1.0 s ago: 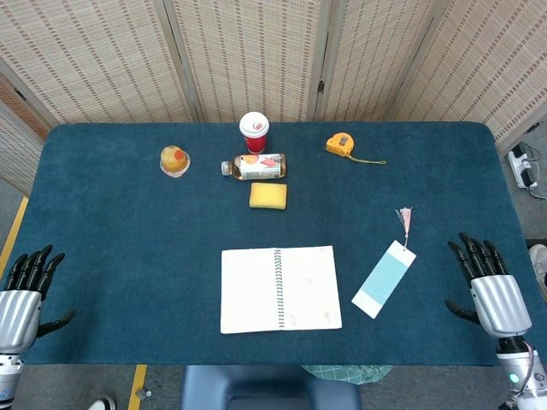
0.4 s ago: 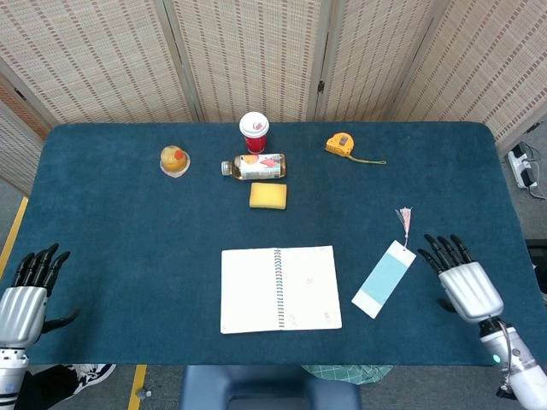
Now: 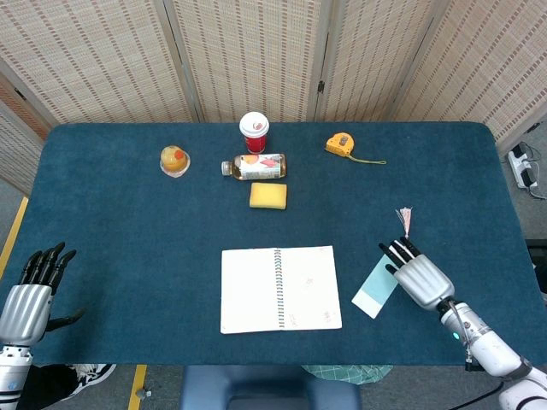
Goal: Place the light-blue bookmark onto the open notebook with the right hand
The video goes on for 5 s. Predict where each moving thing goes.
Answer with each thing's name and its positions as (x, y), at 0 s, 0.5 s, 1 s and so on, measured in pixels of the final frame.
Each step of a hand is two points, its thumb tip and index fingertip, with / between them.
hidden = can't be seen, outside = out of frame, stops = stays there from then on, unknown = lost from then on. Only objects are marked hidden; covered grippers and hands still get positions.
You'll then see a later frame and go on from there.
light-blue bookmark with pink tassel: (385, 278) (385, 278) (385, 278) (385, 279) (386, 277) (363, 269) (315, 275) (300, 283) (298, 285) stops
left robot hand: (85, 310)/(75, 250) (77, 309)/(64, 250) stops
right robot hand: (386, 266)/(379, 244) (365, 270)/(357, 249) (363, 271)/(356, 251) (364, 271)/(356, 251) (363, 269)/(353, 247) (339, 266)/(326, 244) (292, 282)/(273, 265) (281, 294)/(260, 281) (279, 296)/(258, 284) stops

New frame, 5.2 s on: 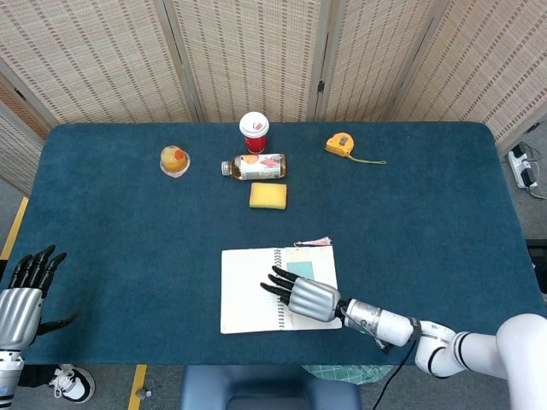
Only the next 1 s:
right robot hand: (279, 299)/(261, 284) (280, 289)/(266, 274) (361, 283)/(351, 243)

